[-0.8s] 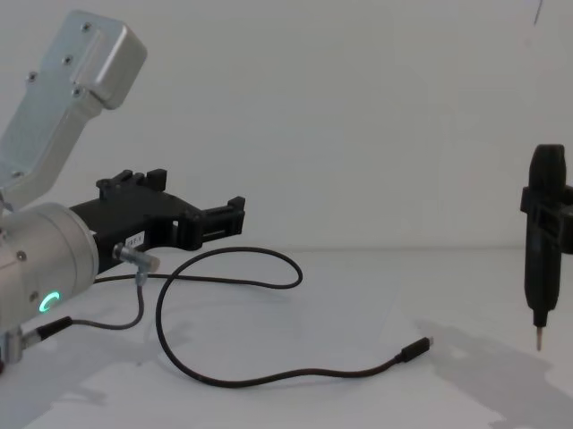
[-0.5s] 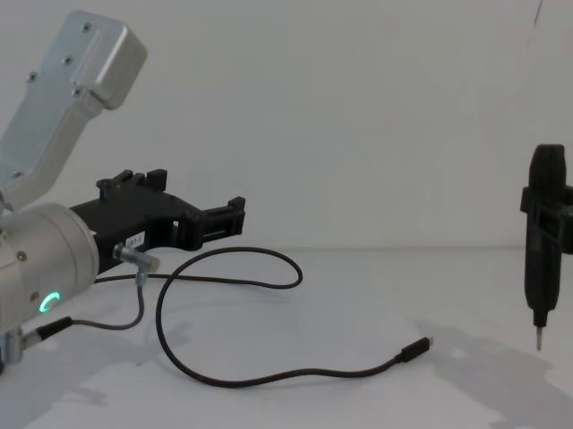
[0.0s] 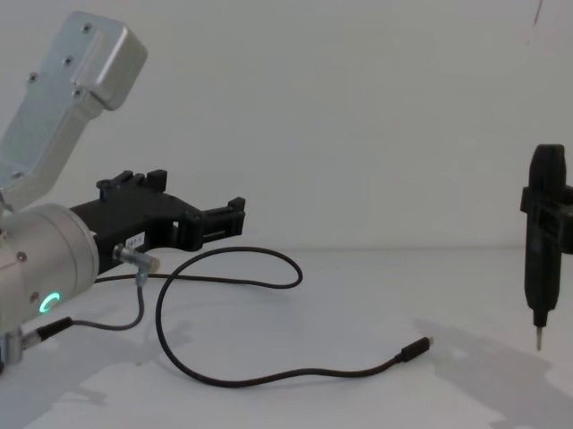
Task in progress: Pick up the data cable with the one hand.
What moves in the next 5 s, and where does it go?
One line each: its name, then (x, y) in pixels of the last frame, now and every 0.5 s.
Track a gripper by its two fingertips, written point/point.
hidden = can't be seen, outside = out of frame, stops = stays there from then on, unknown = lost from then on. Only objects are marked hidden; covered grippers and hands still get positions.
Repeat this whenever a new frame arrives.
left gripper: (159, 180)/(238, 208) (173, 188)/(249, 220) (187, 196)/(259, 232) (205, 210)/(273, 250) (245, 255)/(300, 307) (271, 284)/(318, 340) (271, 297)/(316, 349) (274, 307)/(318, 357) (277, 316)/(319, 366) (280, 326)/(321, 375) (286, 335)/(310, 366)

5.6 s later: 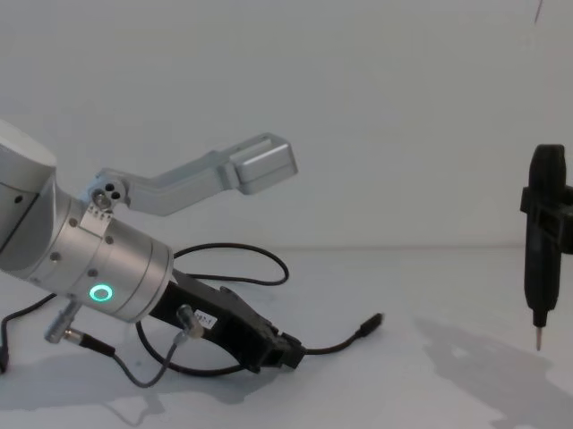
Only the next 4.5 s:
black data cable: (197, 312) (205, 304) (213, 295) (218, 290) stops
black voltage tester pen: (544, 238) (555, 191) (554, 131) (537, 106) (514, 99) (493, 114) (472, 133) (461, 147) (456, 152) (455, 154)
left gripper: (293, 345)/(298, 355) (305, 328)/(310, 337) (320, 304)/(325, 313) (327, 293)/(332, 302) (330, 290)/(335, 300) stops
right gripper: (526, 200)/(551, 195) (539, 153)/(563, 149) (542, 88)/(566, 89) (528, 63)/(551, 65) (505, 57)/(529, 60) (484, 74)/(508, 76) (464, 96)/(488, 97) (453, 109)/(477, 110) (447, 114)/(472, 115) (446, 116)/(470, 117)

